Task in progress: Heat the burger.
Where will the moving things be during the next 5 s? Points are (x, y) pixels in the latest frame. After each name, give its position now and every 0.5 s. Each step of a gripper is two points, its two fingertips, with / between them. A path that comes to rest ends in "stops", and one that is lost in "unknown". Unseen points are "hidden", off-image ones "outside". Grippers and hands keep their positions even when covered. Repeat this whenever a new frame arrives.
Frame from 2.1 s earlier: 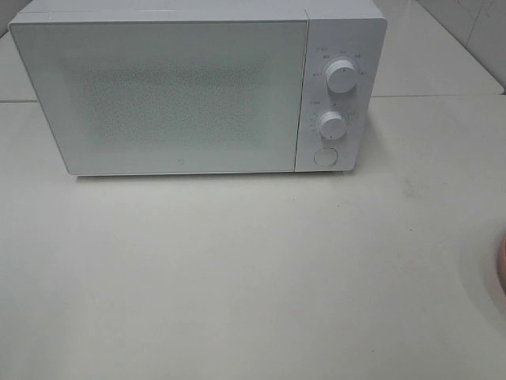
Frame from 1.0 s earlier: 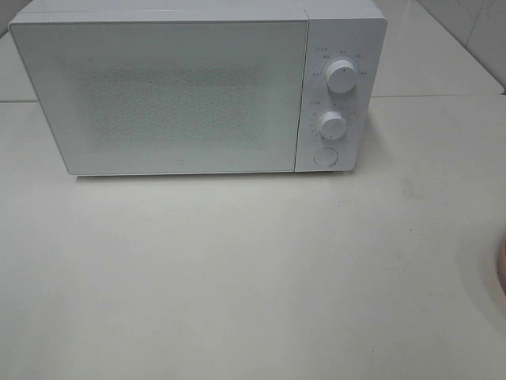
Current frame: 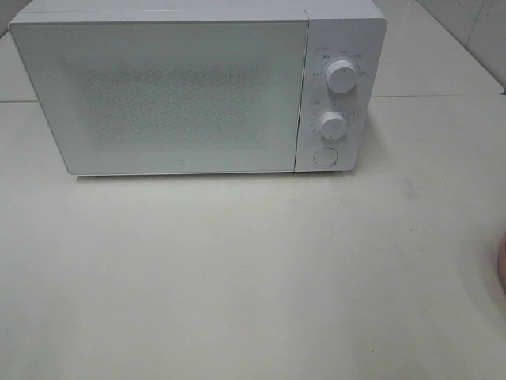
black robot gripper: outside outside (495, 66)/(501, 65) (463, 108)/(470, 107) (421, 138)/(427, 137) (371, 156)/(377, 156) (350, 154)/(355, 153) (346, 148)/(352, 147) (343, 144)/(349, 143) (340, 140)/(346, 139) (338, 153)/(342, 151)

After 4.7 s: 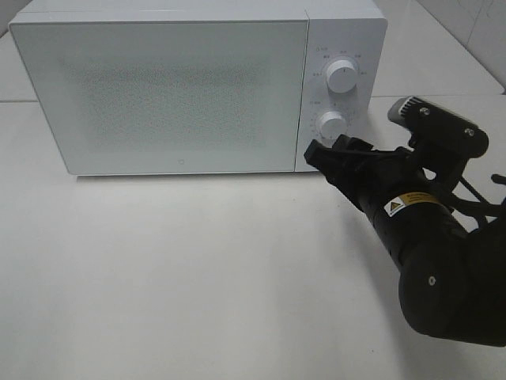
white microwave door: (169, 98) (169, 98) (169, 98) (169, 98) (169, 98) (169, 98) (169, 98) (169, 98) (169, 98) (169, 98) (153, 113)
black robot gripper: (339, 139)/(345, 138) (337, 163)/(341, 160) (334, 174)/(336, 170) (328, 174)/(330, 170) (323, 174)/(325, 170) (323, 170)/(325, 166) (323, 166)/(325, 162) (323, 162)/(325, 158) stops

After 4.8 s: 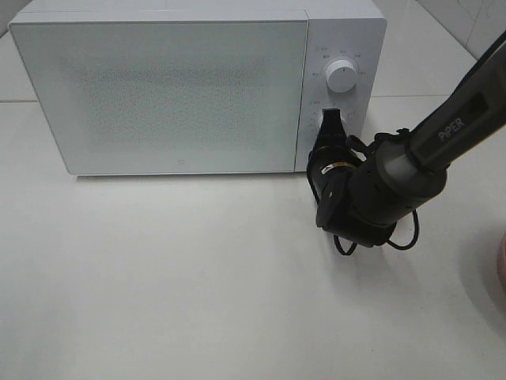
white microwave door: (169, 98) (128, 136) (86, 175) (65, 192) (57, 195) stops
black robot gripper: (323, 159)/(325, 155) (323, 159)/(325, 155) (323, 158)/(326, 154) (320, 162)/(323, 158) (315, 168)/(318, 165) (295, 197)/(300, 195) (298, 246)/(319, 244) (359, 250)/(395, 244) (429, 247)/(465, 237) (479, 258)/(498, 247) (490, 275)/(504, 265)

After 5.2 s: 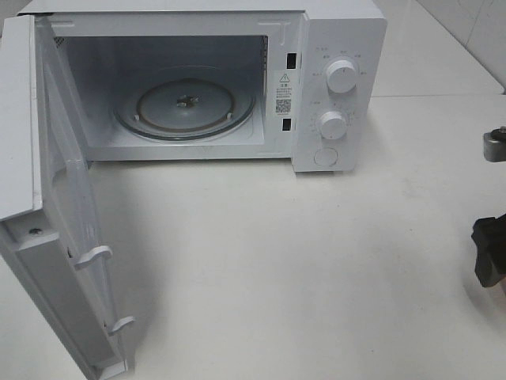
pink plate: (504, 268) (504, 268) (504, 268) (504, 268) hidden hidden hidden hidden hidden (504, 252) (483, 261)
black robot gripper: (486, 283)/(504, 273) (466, 297)/(504, 283) (463, 300)/(504, 286) (463, 304)/(504, 290) (474, 305)/(504, 292) (492, 301)/(504, 293) (501, 299)/(504, 292) (503, 297)/(504, 290) (501, 294)/(504, 287) (489, 291)/(496, 283) (464, 289)/(469, 279)

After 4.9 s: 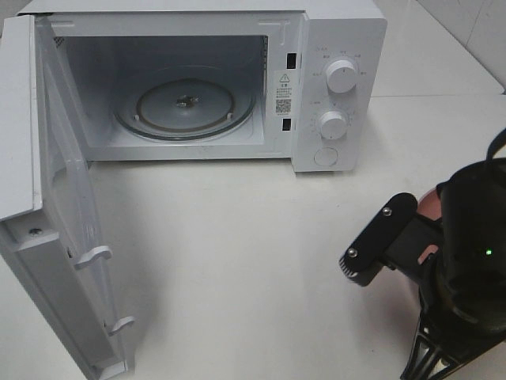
pink plate: (490, 260) (452, 267) (414, 274) (356, 267) (301, 256) (278, 233) (267, 216) (249, 205) (224, 188) (204, 163) (185, 137)
burger: hidden hidden (397, 235) (343, 226) (286, 216) (262, 197) (248, 184) (229, 174) (206, 158) (189, 133) (172, 109)
black robot gripper: (468, 290)/(474, 280) (447, 284)/(451, 273) (426, 278)/(429, 266) (379, 266)/(381, 253) (334, 250)/(335, 238) (314, 219)/(315, 208) (305, 190)/(306, 180) (289, 172)/(291, 162) (262, 156)/(264, 146) (236, 131)/(238, 122) (210, 107)/(212, 98)

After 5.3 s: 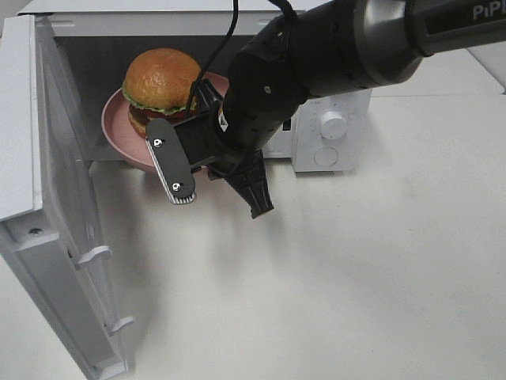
pink plate: (176, 123) (184, 113) (191, 100) (189, 92) (186, 92) (184, 99) stops
burger: (164, 94) (174, 82) (179, 72) (179, 68) (177, 69) (176, 75) stops
black robot gripper: (201, 90)/(202, 82) (204, 81)/(206, 72) (202, 70)/(204, 61) (200, 66)/(201, 57) (197, 69)/(198, 58) (195, 99)/(198, 61) (196, 141)/(199, 50) (210, 160)/(212, 50) (232, 170)/(256, 49) (269, 184)/(304, 63) (330, 207)/(348, 103)

